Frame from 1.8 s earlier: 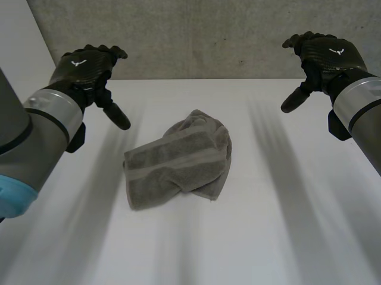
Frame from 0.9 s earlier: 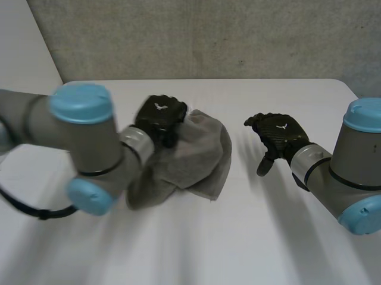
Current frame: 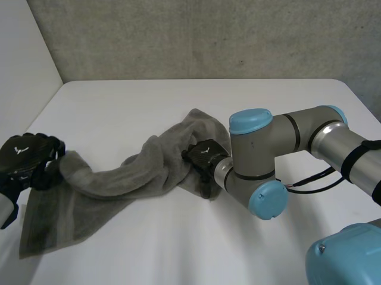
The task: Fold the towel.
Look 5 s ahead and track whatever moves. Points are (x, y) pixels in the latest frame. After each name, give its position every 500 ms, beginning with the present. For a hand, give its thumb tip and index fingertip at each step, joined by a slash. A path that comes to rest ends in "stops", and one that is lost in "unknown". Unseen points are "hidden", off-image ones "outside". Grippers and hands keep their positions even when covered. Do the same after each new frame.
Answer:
gray towel: (125, 181) (124, 177) (124, 177) (124, 177) (124, 177) (162, 174) (199, 170) (199, 170) (202, 170) (204, 168) (207, 167)
left robot hand: (55, 177)/(61, 158) (56, 168)/(51, 132) (58, 182)/(57, 137) (60, 197)/(64, 142) (61, 211)/(70, 147) (76, 222)/(92, 161) (91, 233)/(114, 175) (113, 250)/(136, 201) (119, 239)/(137, 198) (121, 220)/(134, 189) (122, 204)/(131, 179)
right robot hand: (206, 196)/(183, 156) (220, 189)/(196, 156) (218, 190)/(197, 159) (216, 191)/(197, 163) (214, 191)/(198, 166) (272, 165)/(264, 145) (331, 139)/(330, 123) (328, 142)/(326, 126) (326, 144)/(323, 129) (324, 146)/(319, 130) (322, 147)/(317, 132)

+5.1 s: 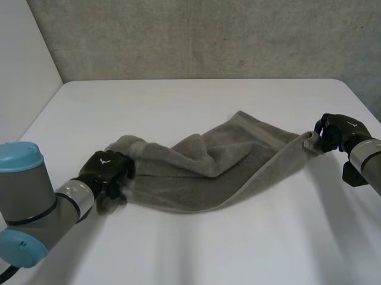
gray towel: (207, 166) (214, 150) (256, 137) (209, 70) (179, 77) (188, 135) (212, 150) (213, 115) (192, 78) (188, 140) (208, 150)
left robot hand: (123, 201)/(131, 177) (116, 169)/(122, 155) (91, 115)/(93, 101) outside (83, 118)/(84, 107) (73, 126)/(74, 116) (72, 134)/(73, 123) (77, 77)/(77, 62) (78, 64)/(78, 50) (90, 154)/(91, 145) (65, 137)/(63, 126)
right robot hand: (321, 147)/(317, 132) (324, 116)/(323, 101) (368, 58)/(363, 37) outside (285, 107)/(271, 94) (312, 115)/(301, 100) (338, 115)/(330, 96) (328, 47)/(318, 36) (305, 43)/(295, 30) (282, 153)/(269, 140) (359, 137)/(346, 117)

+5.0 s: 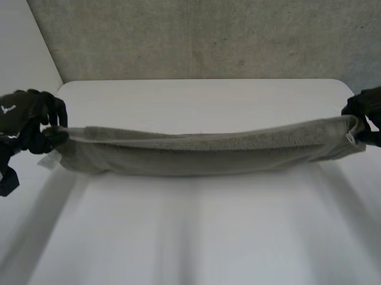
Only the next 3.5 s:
gray towel: (208, 150) (202, 167) (203, 164) (203, 160) (220, 161) (248, 164) (240, 165) (223, 166)
left robot hand: (65, 137)/(63, 126) (95, 157)/(99, 147) (99, 149)/(102, 114) (103, 141)/(105, 81) (107, 146)/(109, 77) (112, 158)/(114, 93) (115, 163)/(117, 99) (118, 166)/(120, 103)
right robot hand: (359, 137)/(346, 117) (313, 145)/(304, 129) (311, 152)/(298, 121) (309, 158)/(292, 113) (331, 159)/(317, 118) (370, 156)/(363, 131) (343, 170)/(332, 146) (299, 189)/(282, 162)

